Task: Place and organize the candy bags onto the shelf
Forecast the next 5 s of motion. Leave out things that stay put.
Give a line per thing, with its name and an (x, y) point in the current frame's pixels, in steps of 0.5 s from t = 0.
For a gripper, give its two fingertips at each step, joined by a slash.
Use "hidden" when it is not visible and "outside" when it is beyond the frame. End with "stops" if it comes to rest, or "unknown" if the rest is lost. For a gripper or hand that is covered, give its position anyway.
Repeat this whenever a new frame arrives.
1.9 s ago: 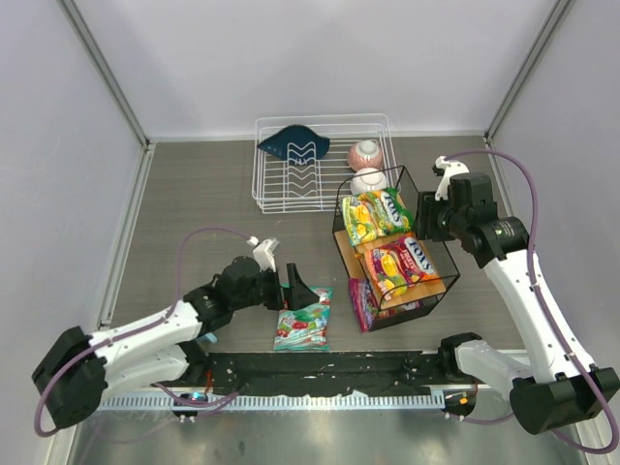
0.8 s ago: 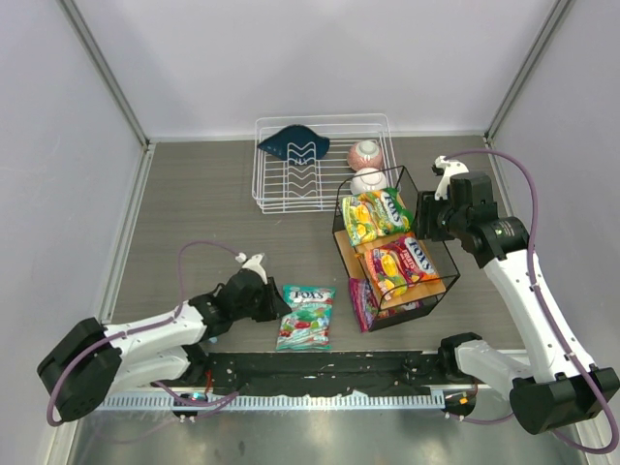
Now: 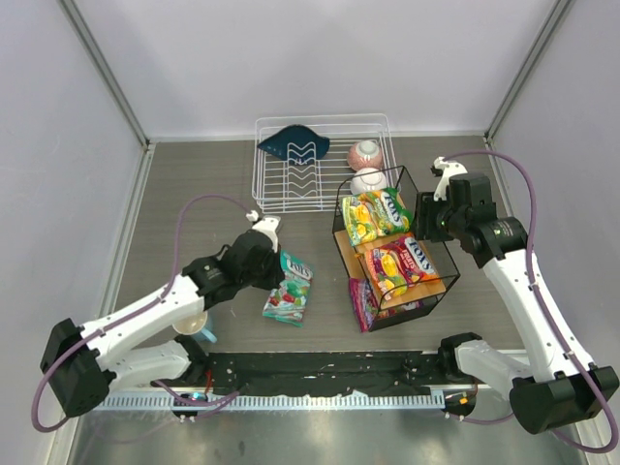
teal candy bag: (289, 289) (279, 279) (284, 264) (308, 244) (322, 245) (328, 251) (335, 237) (338, 231) (340, 224) (337, 216) (334, 207)
robot's left gripper: (283, 276)/(283, 276) (278, 264)/(278, 264) (280, 252)/(281, 253) (300, 226)/(301, 226) (316, 237)/(316, 238) (328, 236)/(328, 236) (335, 227)/(336, 228) (325, 214)/(337, 236) (277, 188)/(303, 209) (299, 213)/(311, 225) (311, 200)/(311, 216)
robot's right gripper: (412, 228)/(430, 226) (411, 228)/(429, 226) (427, 207)/(447, 206) (386, 218)/(401, 205) (372, 236)/(378, 214) (363, 242)/(367, 216) (354, 236)/(355, 228) (356, 232)/(357, 228) (359, 227)/(360, 223) (358, 217)/(359, 213) (354, 210)/(356, 207)

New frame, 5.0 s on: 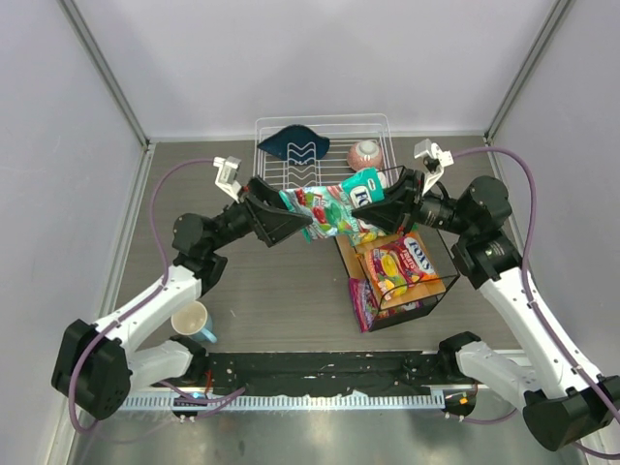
teal candy bag: (333, 205) (331, 201) (330, 201) (322, 202) (294, 225) (293, 251) (305, 242) (316, 255) (323, 249) (333, 262) (341, 258)
black wire shelf with wooden boards: (394, 250) (394, 250) (394, 250) (394, 250) (394, 250) (394, 250) (394, 250) (389, 244) (388, 259) stops
green and yellow candy bag: (377, 216) (377, 216) (377, 216) (377, 216) (377, 216) (377, 216) (377, 216) (378, 208) (368, 226) (365, 231) (365, 230)
red and orange candy bag: (400, 266) (400, 266) (400, 266) (400, 266) (400, 266) (400, 266) (399, 266) (390, 259) (393, 278) stops
purple candy bag: (385, 298) (385, 298) (385, 298) (385, 298) (385, 298) (385, 298) (385, 298) (376, 291) (378, 309) stops
robot's left gripper: (311, 202)/(311, 217) (321, 199)/(319, 210) (323, 201)/(322, 204) (321, 198)/(321, 201) (284, 228)/(285, 228) (285, 253)/(286, 251) (298, 244)/(298, 241) (310, 256)/(311, 253) (316, 249)/(317, 245) (325, 264)/(327, 260) (333, 257)/(335, 253)
robot's right gripper: (354, 209)/(355, 205) (352, 204)/(353, 201) (352, 203)/(353, 200) (379, 184)/(399, 173) (422, 179)/(451, 182) (421, 199)/(445, 200) (424, 211)/(427, 211) (424, 211)/(425, 211) (414, 220)/(415, 220) (411, 224)/(412, 223) (410, 223)/(411, 223)

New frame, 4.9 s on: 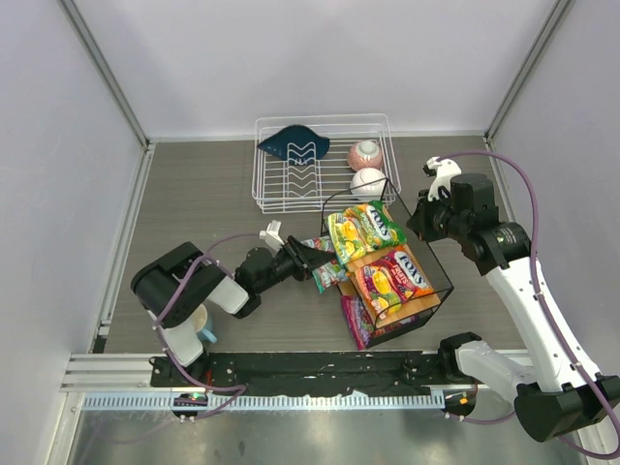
teal candy bag: (340, 258) (345, 260) (351, 257) (353, 257) (354, 257) (354, 259) (354, 260) (349, 263) (346, 264) stops
robot's left gripper: (332, 258)/(333, 255) (335, 261)/(337, 257) (339, 257)/(341, 253) (344, 256)/(346, 252) (344, 260)/(348, 249) (344, 260)/(348, 247) (340, 264)/(344, 250) (333, 267)/(337, 253) (327, 270)/(335, 256) (320, 273)/(335, 260) (313, 280)/(329, 267)

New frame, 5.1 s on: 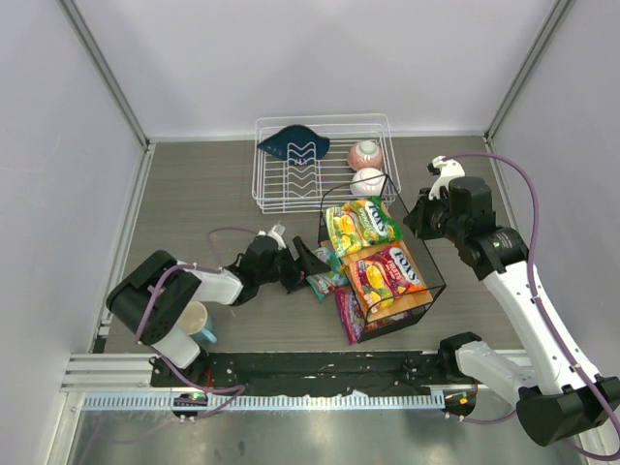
teal candy bag: (343, 264) (342, 264) (344, 263) (350, 259) (355, 257) (356, 257) (355, 256) (349, 253) (336, 250) (329, 248) (329, 248)
black wire shelf with wooden boards: (382, 259) (382, 259) (382, 259) (382, 259) (382, 259) (382, 259) (381, 258) (376, 255) (366, 251) (361, 249) (361, 249)
green and yellow candy bag: (361, 227) (361, 227) (361, 227) (361, 227) (361, 227) (361, 227) (361, 226) (355, 223) (342, 221) (335, 220) (335, 220)
red and orange candy bag: (386, 277) (386, 277) (386, 277) (386, 277) (386, 277) (386, 277) (385, 276) (383, 272) (378, 264) (374, 261) (374, 261)
purple candy bag: (372, 308) (372, 308) (372, 308) (372, 308) (372, 308) (372, 308) (372, 307) (371, 303) (368, 297) stops
robot's left gripper: (313, 281)/(329, 268) (313, 281)/(321, 274) (320, 277)/(320, 277) (328, 270)/(328, 270) (332, 269)/(334, 268) (323, 273)/(336, 259) (312, 259)/(327, 248) (290, 253)/(312, 246) (267, 241)/(294, 238) (248, 235)/(279, 232) (211, 234)/(244, 231)
robot's right gripper: (408, 219)/(409, 219) (408, 219)/(409, 219) (408, 219)/(409, 219) (408, 219)/(409, 219) (408, 219)/(409, 219) (408, 219)/(409, 219) (408, 219)/(409, 219) (401, 213)/(402, 213) (383, 203)/(384, 203) (368, 193)/(392, 183) (428, 180)/(468, 177)

